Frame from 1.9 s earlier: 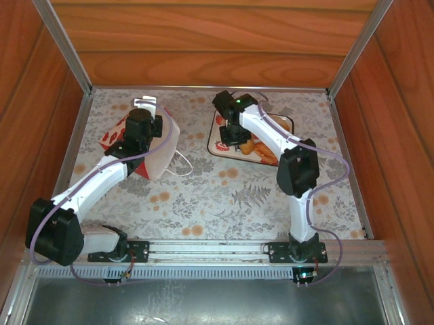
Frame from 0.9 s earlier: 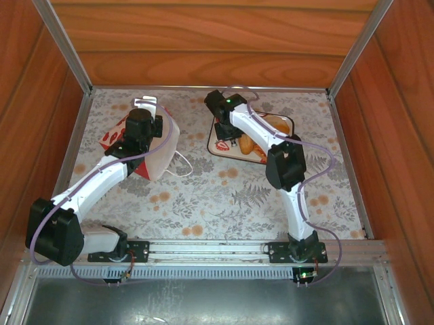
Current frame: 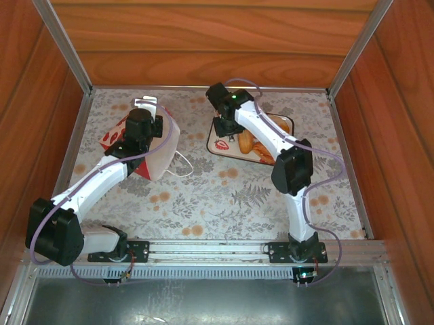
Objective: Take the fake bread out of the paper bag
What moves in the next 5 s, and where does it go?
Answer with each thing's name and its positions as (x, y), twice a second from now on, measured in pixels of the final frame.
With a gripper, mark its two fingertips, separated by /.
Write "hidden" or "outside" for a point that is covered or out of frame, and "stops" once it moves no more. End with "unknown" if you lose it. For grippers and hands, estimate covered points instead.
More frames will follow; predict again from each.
red and white paper bag: (144, 142) (144, 142) (144, 142) (144, 142) (145, 142) (146, 142) (147, 142) (151, 142) (157, 142) (161, 142) (161, 142)
white-tipped metal tongs: (227, 127) (227, 138) (226, 146) (225, 146) (227, 147) (229, 147) (228, 143) (213, 146) (206, 150) (201, 153) (193, 153)
robot's left gripper: (150, 111)/(151, 111) (150, 110)/(150, 110) (149, 110)/(150, 110) (150, 110)/(150, 110) (150, 110)/(150, 110) (150, 110)/(150, 110) (154, 111)/(155, 111) (162, 110)/(163, 110) (169, 111)/(170, 112) (175, 113)/(175, 113) (175, 113)/(175, 114)
robot's right gripper: (224, 133)/(234, 131) (225, 154)/(231, 153) (223, 164)/(228, 163) (221, 165)/(226, 164) (223, 168)/(228, 167) (227, 170)/(232, 169) (227, 153)/(233, 152) (208, 153)/(213, 154) (203, 157)/(208, 158) (199, 160)/(204, 161) (192, 162)/(198, 163)

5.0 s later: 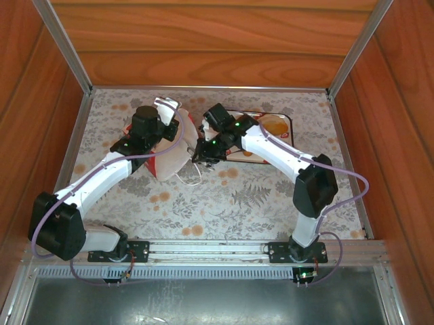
red and white paper bag: (161, 142) (161, 142) (161, 142) (161, 140) (161, 140) (161, 140) (161, 138) (160, 137) (158, 137) (155, 138) (153, 137)
white-tipped metal tongs: (193, 153) (178, 148) (176, 146) (177, 146) (178, 145) (178, 146) (178, 146) (177, 146) (183, 146) (190, 147) (200, 148)
round ridged bun: hidden hidden hidden (155, 145) (155, 144) (155, 145) (154, 145) (155, 143) (161, 138) (167, 132) (177, 128)
robot's left gripper: (175, 113)/(175, 114) (176, 114)/(177, 114) (176, 113)/(176, 114) (174, 112)/(174, 112) (175, 112)/(175, 112) (175, 112)/(176, 112) (176, 113)/(176, 113) (176, 113)/(176, 113) (174, 113)/(175, 113) (168, 109)/(168, 109) (164, 108)/(165, 108)
robot's right gripper: (193, 162)/(198, 163) (176, 159)/(184, 160) (174, 157)/(182, 157) (174, 157)/(182, 156) (176, 156)/(184, 154) (174, 157)/(183, 155) (175, 160)/(184, 157) (175, 159)/(183, 157) (178, 160)/(184, 158) (187, 157)/(192, 155) (196, 158)/(202, 156)

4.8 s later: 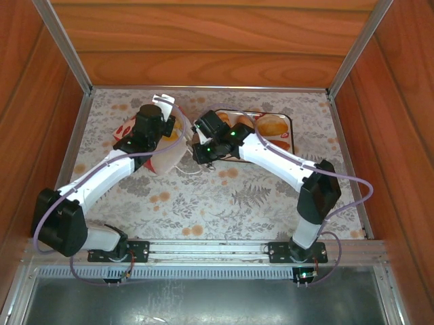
red and white paper bag: (154, 138) (151, 135) (148, 131) (147, 131) (148, 134) stops
white-tipped metal tongs: (194, 147) (208, 149) (222, 152) (231, 153) (236, 154) (241, 154) (241, 154) (241, 154) (239, 156) (236, 158) (233, 164)
round ridged bun: (172, 129) (186, 127) (200, 125) (213, 126) (225, 129) (235, 131) (235, 131) (235, 131) (231, 133) (229, 136) (226, 141)
robot's left gripper: (164, 109)/(164, 109) (163, 103)/(164, 103) (162, 103)/(162, 104) (157, 105)/(157, 105) (154, 104)/(154, 104) stops
robot's right gripper: (194, 158)/(200, 156) (202, 159)/(208, 157) (221, 162)/(227, 161) (239, 164)/(245, 163) (242, 167)/(248, 165) (245, 167)/(250, 166) (242, 168)/(248, 166) (245, 167)/(250, 165) (241, 167)/(247, 165) (241, 167)/(247, 165) (239, 176)/(244, 173)

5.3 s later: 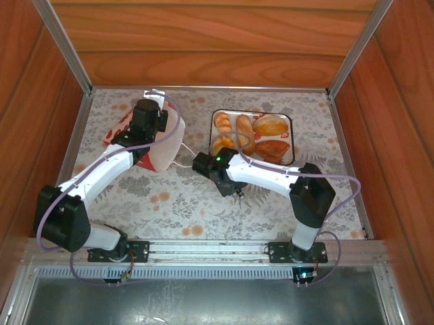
red and white paper bag: (148, 135) (148, 136) (149, 138) (149, 139) (149, 140) (152, 140) (155, 139) stops
white-tipped metal tongs: (231, 170) (231, 171) (225, 162) (221, 156) (222, 155) (213, 157) (202, 159) (190, 151) (189, 145) (183, 144) (178, 145)
yellow croissant: hidden hidden hidden (153, 137) (154, 137) (156, 137) (158, 137) (162, 137) hidden hidden hidden
robot's left gripper: (154, 106)/(154, 106) (153, 106)/(153, 106) (152, 106)/(152, 106) (152, 106)/(153, 107) (153, 107)/(154, 107) (161, 110)/(161, 110) (164, 109)/(164, 109) (168, 109)/(169, 109) (172, 108)/(172, 108) (174, 109)/(174, 109) (172, 111)/(173, 112)
robot's right gripper: (235, 186)/(241, 182) (233, 190)/(238, 187) (221, 173)/(226, 171) (221, 170)/(226, 169) (223, 170)/(229, 168) (225, 163)/(231, 162) (204, 164)/(209, 163) (188, 156)/(195, 155) (188, 155)/(196, 155) (184, 159)/(193, 160) (176, 157)/(185, 158)

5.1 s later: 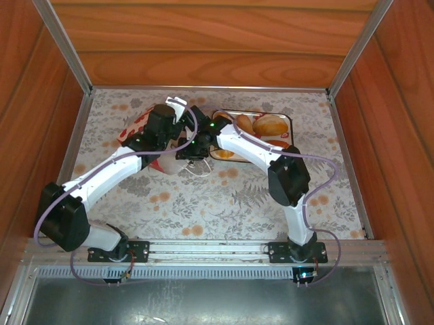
white-tipped metal tongs: (177, 145) (178, 148) (174, 146) (173, 150) (172, 155) (172, 159) (172, 155) (173, 153) (175, 153) (177, 151) (180, 149)
robot's right gripper: (176, 158)/(185, 159) (178, 162)/(186, 163) (173, 158)/(182, 160) (173, 155)/(182, 156) (173, 160)/(182, 161) (174, 172)/(181, 172) (172, 167)/(181, 167) (172, 166)/(181, 166) (176, 165)/(182, 165) (180, 164)/(185, 164) (179, 162)/(185, 162)

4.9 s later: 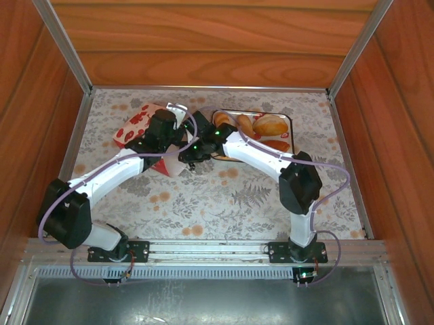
red and white paper bag: (153, 137) (149, 136) (149, 135) (148, 133) (147, 131) (146, 130) (146, 130) (149, 133) stops
white-tipped metal tongs: (178, 147) (184, 158) (194, 163) (202, 162) (210, 161) (225, 157) (241, 152) (239, 146) (242, 150) (246, 152) (251, 153)
yellow croissant: hidden (170, 140) (175, 139) (183, 136) (192, 132) (211, 127) (231, 121) (229, 118) (232, 122) (234, 124) (236, 124)
robot's left gripper: (174, 119)/(175, 120) (170, 118)/(170, 118) (167, 114)/(168, 115) (167, 110)/(167, 111) (168, 108)/(168, 108) (165, 108)/(165, 108) stops
robot's right gripper: (179, 160)/(184, 160) (184, 171)/(189, 171) (192, 173)/(197, 173) (199, 172)/(203, 173) (206, 171)/(210, 172) (222, 165)/(226, 167) (237, 159)/(241, 161) (234, 151)/(238, 154) (236, 156)/(239, 159) (240, 158)/(243, 161) (245, 159)/(250, 164)

